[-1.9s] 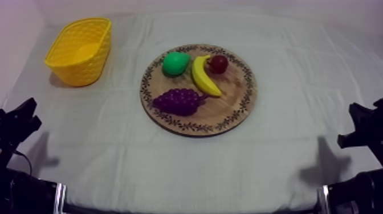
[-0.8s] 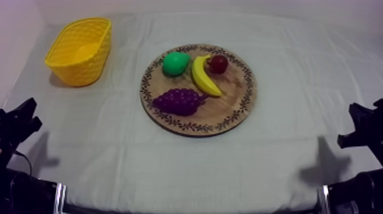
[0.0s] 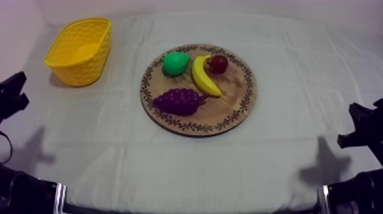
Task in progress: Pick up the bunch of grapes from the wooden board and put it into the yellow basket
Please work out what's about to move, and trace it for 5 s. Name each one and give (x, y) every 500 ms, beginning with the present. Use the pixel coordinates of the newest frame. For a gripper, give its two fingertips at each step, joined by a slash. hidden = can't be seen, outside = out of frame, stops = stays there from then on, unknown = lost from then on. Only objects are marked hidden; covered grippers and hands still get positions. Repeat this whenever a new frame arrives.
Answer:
robot's left gripper: (25, 82)/(25, 82) (34, 35)/(34, 35) (76, 3)/(76, 3) (126, 8)/(126, 8) (155, 37)/(155, 37) (165, 67)/(165, 67) (160, 67)/(161, 71) (145, 60)/(155, 103) (148, 68)/(159, 108) (164, 82)/(174, 119) (170, 85)/(180, 120)

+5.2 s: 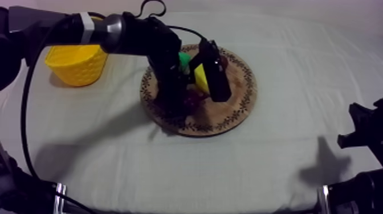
purple grape bunch: (179, 102) (180, 101) (179, 99) (175, 93) (147, 57) (94, 43) (63, 36) (66, 38) (77, 47) (84, 50) (87, 51)
robot's left gripper: (171, 85)/(182, 119) (171, 87)/(182, 118) (171, 91)/(180, 114) (169, 86)/(179, 111) (142, 53)/(159, 76) (83, 46)/(104, 58) (49, 42)/(72, 44) (56, 44)/(78, 43) (71, 57)/(91, 57) (73, 57)/(94, 57) (69, 51)/(97, 52)

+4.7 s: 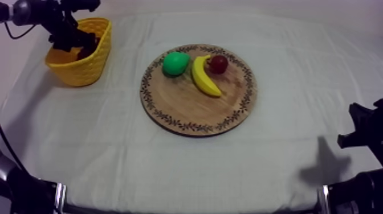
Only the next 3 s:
robot's left gripper: (71, 53)/(98, 55) (67, 50)/(96, 52) (56, 67)/(77, 68) (42, 102)/(53, 103) (43, 122)/(46, 122) (39, 110)/(39, 110) (36, 107)/(37, 107)

